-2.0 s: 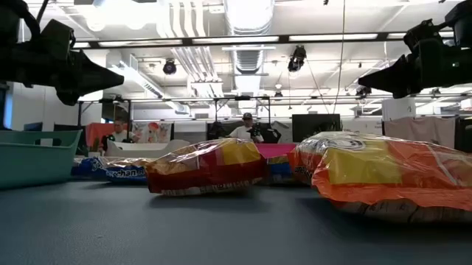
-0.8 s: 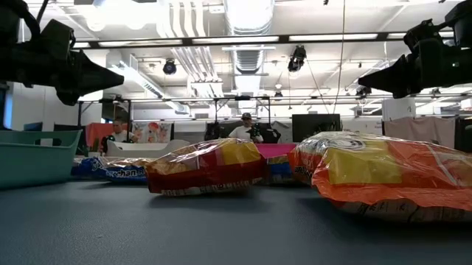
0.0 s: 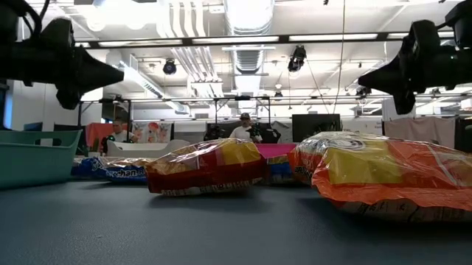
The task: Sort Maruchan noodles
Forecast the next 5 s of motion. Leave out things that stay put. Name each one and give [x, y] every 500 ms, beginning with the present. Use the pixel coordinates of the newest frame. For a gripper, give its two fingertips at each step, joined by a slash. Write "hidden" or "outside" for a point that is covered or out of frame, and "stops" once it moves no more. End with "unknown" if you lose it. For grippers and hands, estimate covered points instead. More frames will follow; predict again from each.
blue soy sauce noodle packet: [96, 167] [96, 167] [96, 167] [96, 167] [96, 167] [96, 167] [96, 167] [96, 167] [96, 166] [99, 161] [152, 149]
robot's left gripper: [123, 78]/[123, 75] [121, 58]/[121, 54] [122, 32]/[121, 28] [134, 38]/[136, 35] [152, 51]/[155, 48] [132, 100]/[135, 100] [120, 136]/[134, 142] [120, 149]/[133, 157] [112, 162]/[123, 173] [121, 167]/[123, 168] [168, 139]/[168, 139]
robot's right gripper: [358, 95]/[358, 95] [352, 59]/[351, 60] [347, 58]/[347, 58] [339, 53]/[339, 53] [333, 56]/[333, 56] stops

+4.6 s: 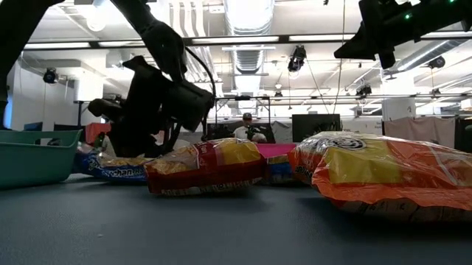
blue soy sauce noodle packet: [100, 160] [160, 148] [173, 156] [173, 159] [172, 160] [171, 163] [169, 154] [174, 106] [150, 82] [81, 96] [29, 110]
blue soy sauce noodle packet: [128, 169] [121, 170] stops
robot's left gripper: [123, 167]/[123, 167] [177, 132]/[177, 132] [205, 110]/[205, 110] [183, 120]/[185, 127] [173, 141]/[176, 156] [168, 154]/[172, 169] [166, 161]/[167, 162] [185, 115]/[186, 116] [108, 33]/[107, 32] [26, 65]/[24, 64] [10, 97]/[6, 95]

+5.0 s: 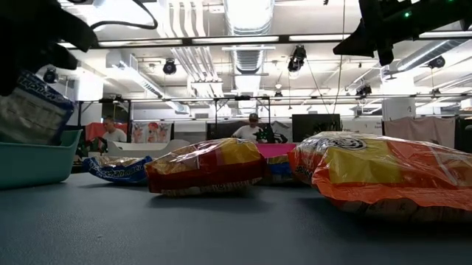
blue soy sauce noodle packet: [29, 110] [33, 119] [37, 122] [39, 115] [42, 109] [51, 109] [58, 116] [56, 132] [53, 148] stops
teal plastic basket: [35, 158] [36, 158] [39, 158] [39, 158] [40, 158] [43, 158] stops
robot's left gripper: [10, 97]/[6, 95] [25, 111]/[20, 111] [34, 113]/[23, 113] [36, 105]/[25, 107] [48, 84]/[48, 84] [46, 87]/[46, 87] [52, 92]/[55, 92] [54, 98]/[59, 98] [77, 118]/[78, 118] [56, 143]/[56, 143] [80, 132]/[80, 132]

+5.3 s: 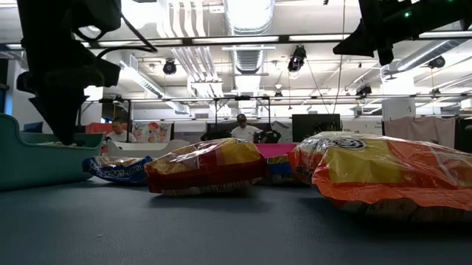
robot's left gripper: [68, 143]/[68, 143] [152, 82]/[152, 82] [170, 87]/[170, 87] [190, 101]/[190, 101] [198, 110]/[198, 110] [197, 137]/[197, 137] [200, 162]/[200, 162] [192, 177]/[192, 177] [190, 181]/[190, 181] [193, 179]/[193, 179] [192, 170]/[192, 170]
robot's right gripper: [332, 52]/[332, 52] [332, 49]/[332, 49] [324, 37]/[324, 37] [289, 55]/[289, 55] [270, 101]/[270, 101] [250, 127]/[257, 133] [243, 137]/[266, 152] [237, 142]/[261, 161] [216, 144]/[237, 165] [220, 148]/[230, 159] [220, 145]/[226, 152]

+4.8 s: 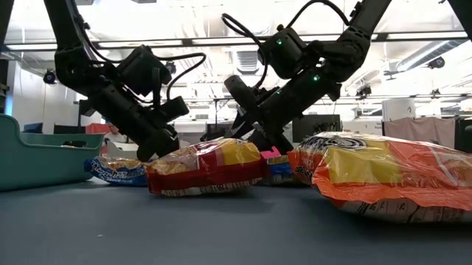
red and yellow noodle packet: hidden [217, 140] [227, 102] [233, 107] [237, 121] [238, 134] [235, 142] [231, 145] stops
robot's left gripper: [194, 176]/[194, 176] [191, 147]/[191, 147] [185, 86]/[185, 86] [174, 66]/[174, 66] [166, 70]/[166, 70] [166, 73]/[166, 73] [167, 74]/[167, 74] [169, 77]/[169, 77] [174, 85]/[174, 85] [190, 98]/[190, 98] [200, 99]/[200, 99]
robot's right gripper: [221, 148]/[227, 154] [219, 129]/[224, 135] [234, 91]/[239, 96] [241, 93]/[248, 94] [236, 118]/[242, 118] [237, 122]/[244, 122] [231, 136]/[244, 135] [217, 131]/[231, 132] [230, 80]/[243, 82] [271, 94]/[283, 98] [310, 141]/[324, 142]

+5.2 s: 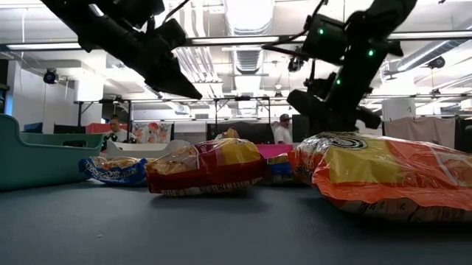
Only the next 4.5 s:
dark red roast beef noodle packet: [206, 168] [206, 168] [203, 168] [197, 169] [190, 169] stops
orange and yellow noodle packet: hidden [292, 164] hidden hidden hidden hidden [228, 155] [227, 151] [221, 129] [204, 108]
robot's left gripper: [200, 97]/[200, 97] [200, 98]/[200, 98] [203, 101]/[203, 101] [212, 152]/[212, 152] [212, 167]/[212, 167] [207, 172]/[207, 172] [206, 172]/[206, 172] [208, 160]/[208, 160] [196, 84]/[196, 84] [166, 47]/[166, 47]
robot's right gripper: [309, 148]/[319, 150] [310, 154]/[311, 154] [269, 137]/[269, 137] [279, 145]/[280, 146] [256, 143]/[270, 154] [231, 148]/[248, 167] [225, 145]/[236, 161] [228, 147]/[233, 155] [224, 123]/[228, 132] [204, 96]/[210, 103]

